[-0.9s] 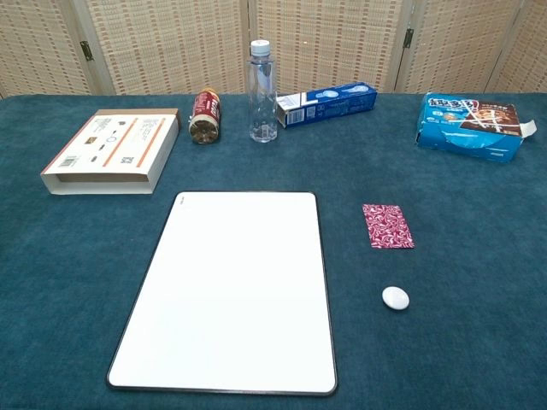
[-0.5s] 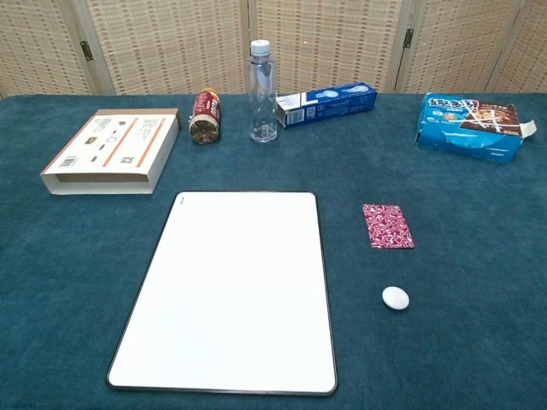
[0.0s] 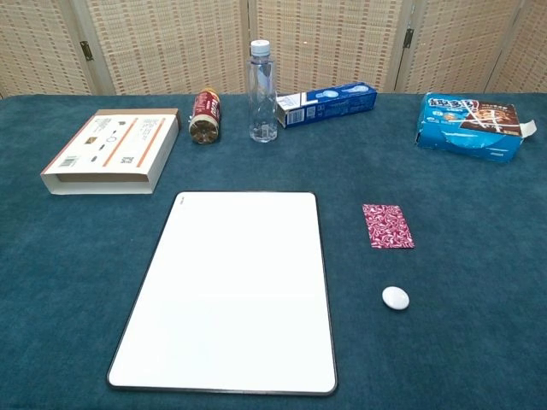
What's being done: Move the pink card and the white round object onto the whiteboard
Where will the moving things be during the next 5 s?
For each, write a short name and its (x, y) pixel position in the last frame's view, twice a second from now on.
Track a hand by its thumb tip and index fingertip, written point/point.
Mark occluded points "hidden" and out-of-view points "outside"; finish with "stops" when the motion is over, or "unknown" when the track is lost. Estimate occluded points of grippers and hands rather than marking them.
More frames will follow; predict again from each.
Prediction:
pink patterned card: (388, 226) (388, 226) (388, 226) (388, 226) (388, 226) (388, 226) (388, 226) (388, 227) (390, 227) (354, 212) (272, 229)
robot hand: outside (545, 218)/(543, 143) (465, 241)/(418, 170) (423, 246)/(387, 184) (407, 252)/(377, 192) (397, 254)/(373, 196) (395, 254)/(372, 199) (394, 253)/(372, 202) (395, 252)/(373, 207) (362, 236)/(333, 194) (286, 255)/(253, 202)

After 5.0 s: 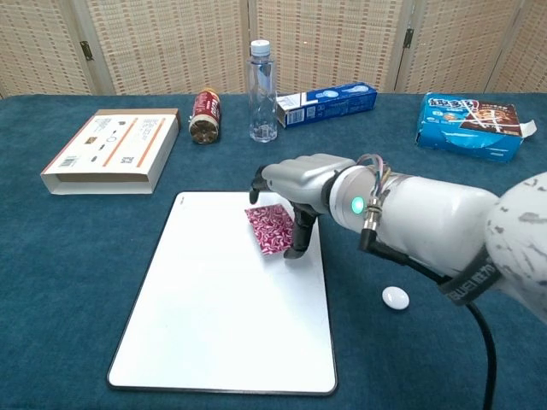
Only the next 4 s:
white round magnet: (396, 298) (396, 298) (396, 298) (396, 298) (396, 298) (392, 293) (353, 267) (292, 237) (274, 231)
robot hand: (286, 255)/(253, 202) (316, 254)/(273, 190) (406, 298)/(356, 250) (409, 310)/(369, 272) (408, 316)/(378, 286) (401, 307)/(378, 284) (362, 278)/(342, 260) (300, 248)/(282, 230) (281, 240)/(264, 225)

